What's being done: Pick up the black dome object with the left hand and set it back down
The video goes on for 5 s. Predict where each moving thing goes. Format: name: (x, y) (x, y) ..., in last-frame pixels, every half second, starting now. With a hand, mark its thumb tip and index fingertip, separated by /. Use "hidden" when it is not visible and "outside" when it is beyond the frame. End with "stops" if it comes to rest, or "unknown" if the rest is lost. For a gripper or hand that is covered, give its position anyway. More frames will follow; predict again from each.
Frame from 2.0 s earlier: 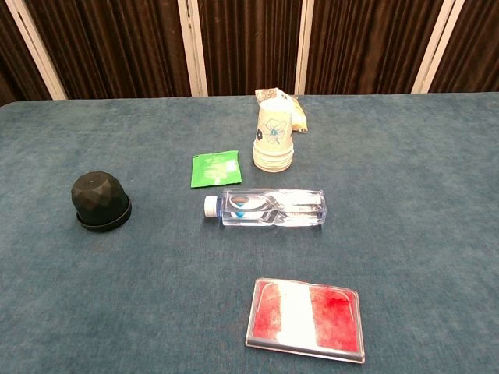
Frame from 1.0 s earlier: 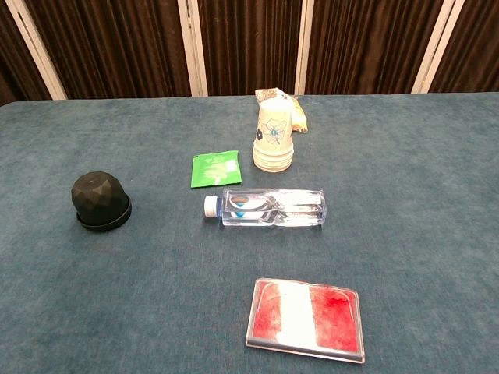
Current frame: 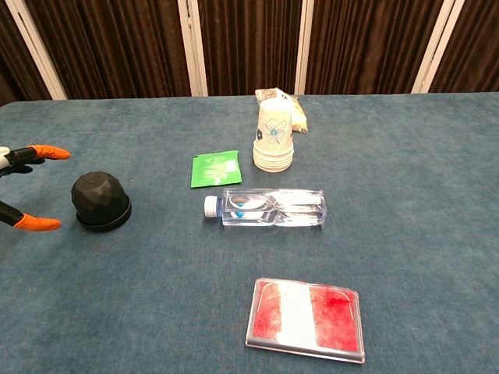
black faceted dome cup: (100, 199) (100, 199) (100, 199) (100, 199) (106, 173) (100, 107) (77, 76) (67, 97) (88, 120) (75, 131) (57, 116)
black round base tray: (104, 211) (104, 211) (104, 211) (104, 210) (112, 184) (111, 122) (92, 91) (82, 108) (106, 141) (89, 148) (66, 125)
left robot hand: (60, 224)/(69, 155) (91, 236)/(100, 169) (101, 239)/(108, 173) (104, 233)/(112, 174) (113, 209)/(112, 148) (111, 156)/(119, 80) (88, 131)/(108, 45) (75, 143)/(93, 68) (92, 157)/(106, 110) (73, 162)/(94, 120) (58, 158)/(85, 89)

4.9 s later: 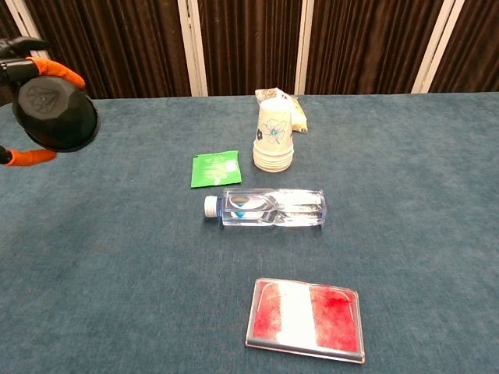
black faceted dome cup: (55, 112) (66, 131) (83, 140) (66, 135) (51, 152) (90, 178) (108, 199) (109, 206) stops
black round base tray: (63, 121) (76, 143) (100, 158) (80, 150) (60, 162) (97, 190) (112, 212) (113, 218) stops
left robot hand: (55, 154)/(83, 85) (70, 175)/(92, 108) (83, 158)/(97, 138) (69, 176)/(99, 121) (54, 190)/(74, 129) (92, 213)/(110, 158) (108, 233)/(119, 175) (107, 239)/(119, 181) (100, 248)/(123, 189) (97, 245)/(123, 183) (101, 229)/(122, 179)

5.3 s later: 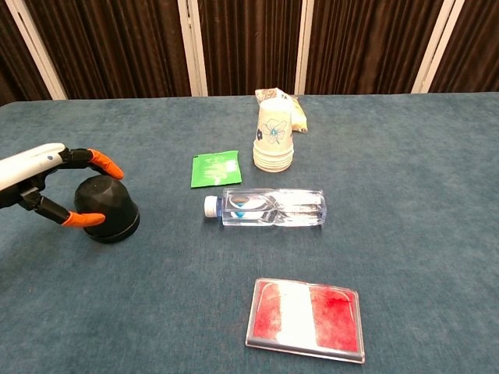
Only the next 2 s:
black faceted dome cup: (106, 206) (130, 194) (160, 227) (167, 233) (166, 235)
left robot hand: (104, 218)/(122, 177) (128, 206)/(145, 163) (158, 240)/(176, 196) (160, 243)/(185, 187) (136, 219)/(168, 147)

